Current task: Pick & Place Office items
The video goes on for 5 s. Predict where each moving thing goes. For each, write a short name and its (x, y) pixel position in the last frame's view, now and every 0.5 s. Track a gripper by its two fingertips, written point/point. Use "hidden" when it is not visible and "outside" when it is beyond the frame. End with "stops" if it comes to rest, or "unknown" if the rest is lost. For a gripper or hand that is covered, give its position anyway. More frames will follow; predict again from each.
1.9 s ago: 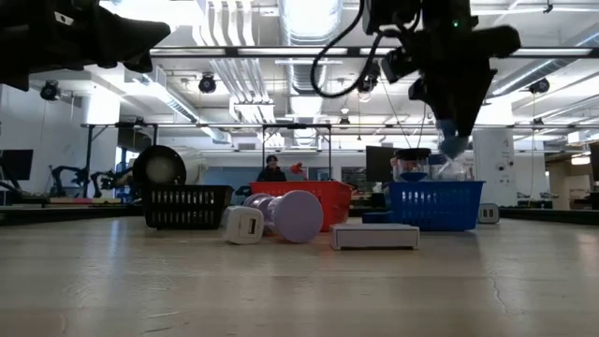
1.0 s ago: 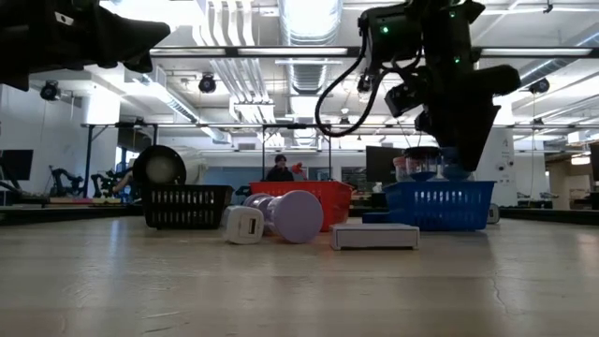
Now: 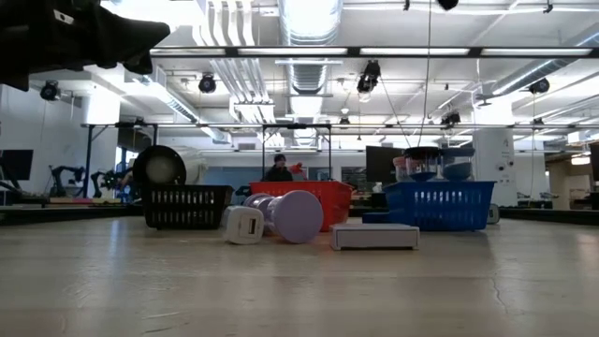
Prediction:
robot's left gripper: (168, 28)/(167, 27) (172, 31)/(171, 31) (172, 32)/(172, 31) (176, 38)/(176, 38) (179, 47)/(179, 47) (180, 51)/(180, 51) (180, 54)/(179, 54) (180, 60)/(180, 60) (182, 68)/(181, 68) (179, 87)/(179, 87) (181, 77)/(181, 77)
robot's right gripper: outside outside/(444, 5) (465, 14)/(465, 14) (468, 36)/(468, 36) (467, 57)/(467, 57) (463, 64)/(463, 64) (443, 45)/(443, 45) (395, 86)/(395, 86) (369, 72)/(369, 72) (346, 91)/(346, 91) (333, 94)/(332, 100)

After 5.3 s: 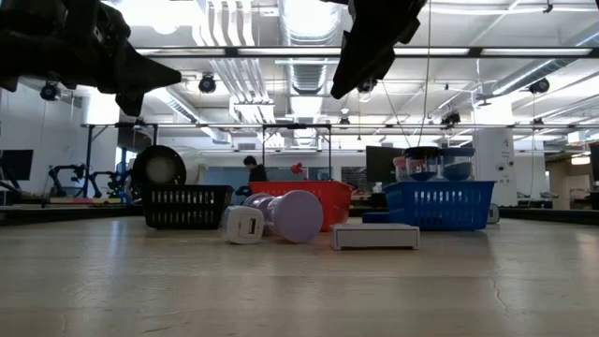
flat white box: (374, 237) (374, 237) (374, 237) (371, 223) (354, 153) (341, 97) hidden (463, 13) (471, 21) (470, 28) (468, 36)
robot's left gripper: (181, 76)/(181, 76) (181, 85)/(180, 85) (179, 88)/(179, 88) (179, 88)/(179, 88) (179, 88)/(179, 88) (179, 90)/(179, 90) (179, 90)/(179, 90) (180, 88)/(180, 87) (181, 79)/(181, 79) (176, 64)/(176, 64) (175, 40)/(175, 40)
robot's right gripper: (337, 84)/(334, 95) (336, 112)/(333, 126) (374, 168)/(362, 180) (391, 252)/(374, 245) (385, 236)/(376, 234) (342, 62)/(335, 79) outside/(401, 14) (466, 15)/(454, 28) (469, 21)/(456, 33) (466, 39)/(456, 50) (467, 40)/(457, 49)

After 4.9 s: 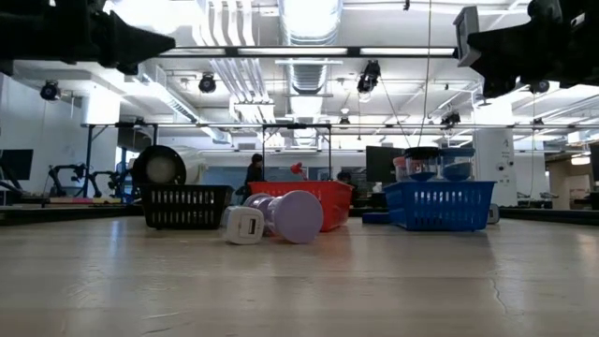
flat white box: (468, 36) (468, 36) (458, 32) (372, 63) (313, 123) (301, 169) hidden hidden hidden hidden hidden
robot's right gripper: (466, 40)/(456, 50) (465, 41)/(455, 51) (454, 36)/(446, 46) (368, 62)/(370, 68) (321, 140)/(322, 139) (304, 186)/(305, 183) (306, 198)/(307, 194) (306, 196)/(308, 193) (287, 31)/(289, 42) outside outside

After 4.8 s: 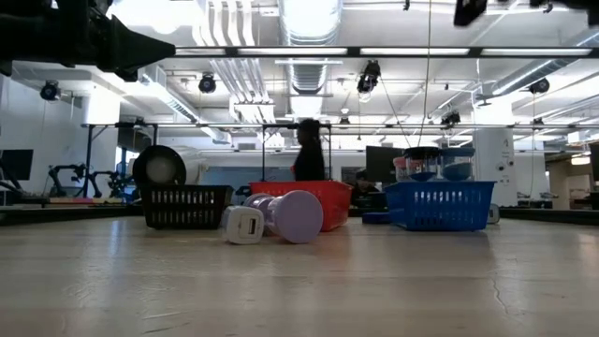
small pink eraser: hidden hidden hidden hidden hidden hidden hidden hidden hidden (112, 3) (133, 33)
robot's left gripper: (175, 49)/(175, 49) (175, 50)/(175, 50) (175, 52)/(175, 52) (143, 70)/(143, 70) (26, 120)/(23, 118) outside outside outside outside (131, 0)/outside (164, 39)/(157, 28)
robot's right gripper: outside (457, 22)/(457, 22) (470, 33)/(470, 33) (471, 43)/(471, 43) (469, 47)/(469, 47) stops

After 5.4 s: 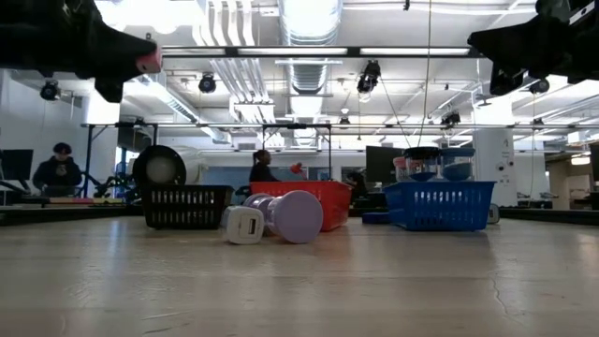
small pink eraser: (149, 58) (146, 84) (153, 60) hidden hidden hidden hidden hidden hidden hidden hidden
robot's left gripper: (161, 60)/(156, 49) (157, 85)/(154, 76) (156, 69)/(154, 58) (200, 86)/(203, 83) (215, 172)/(217, 172) (207, 202)/(209, 204) (206, 203)/(209, 208) (215, 98)/(213, 89) (182, 46)/(182, 46) (181, 82)/(181, 82) (180, 106)/(180, 106)
robot's right gripper: (469, 38)/(469, 38) (469, 42)/(469, 42) (468, 44)/(468, 44) (464, 48)/(464, 48) stops

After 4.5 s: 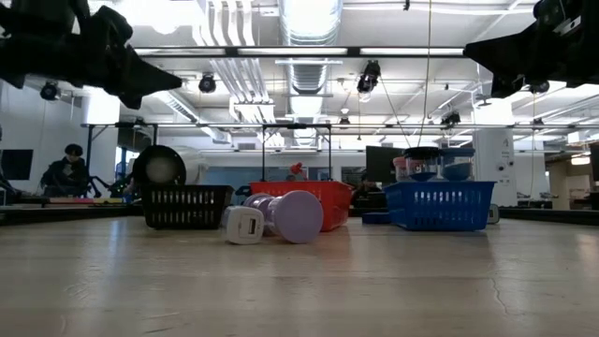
robot's left gripper: (181, 82)/(181, 82) (180, 106)/(180, 106) (179, 110)/(179, 110) (179, 110)/(179, 110) (178, 113)/(178, 113) (179, 107)/(179, 107) (178, 114)/(178, 113) (175, 126)/(175, 126) stops
robot's right gripper: (464, 50)/(464, 50) (464, 52)/(464, 52) (464, 51)/(464, 51) (464, 51)/(464, 51) (463, 54)/(463, 54) (441, 49)/(441, 49) (362, 46)/(362, 46) (305, 64)/(305, 64) (275, 128)/(299, 138) (264, 185)/(314, 196) (273, 197)/(316, 204)

